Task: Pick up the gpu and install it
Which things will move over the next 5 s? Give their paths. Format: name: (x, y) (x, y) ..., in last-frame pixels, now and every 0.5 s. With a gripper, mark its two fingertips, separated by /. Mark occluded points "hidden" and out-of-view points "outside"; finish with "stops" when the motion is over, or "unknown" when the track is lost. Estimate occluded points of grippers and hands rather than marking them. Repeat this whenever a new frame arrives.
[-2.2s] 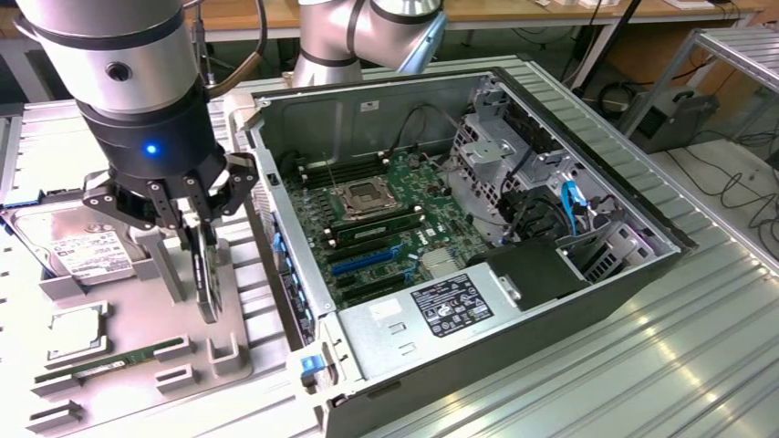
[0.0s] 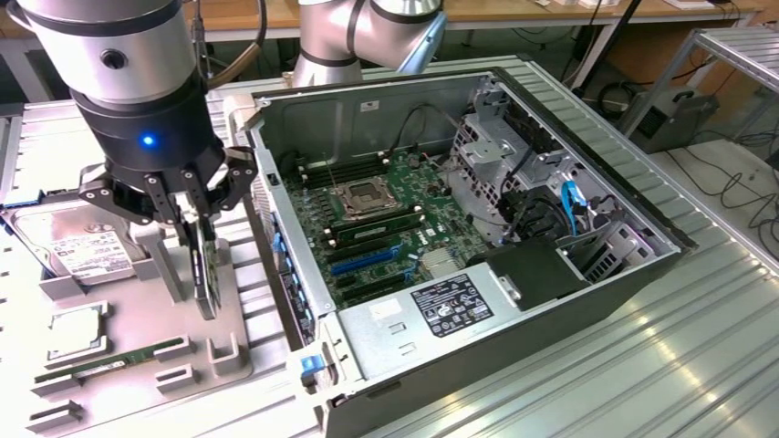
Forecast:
gripper: (208, 234)/(190, 238) (208, 234)/(190, 237) (208, 233)/(189, 236) (208, 232)/(189, 236) (207, 231)/(189, 235) (207, 231)/(189, 235) (206, 227)/(188, 230) (205, 222)/(186, 225) stops

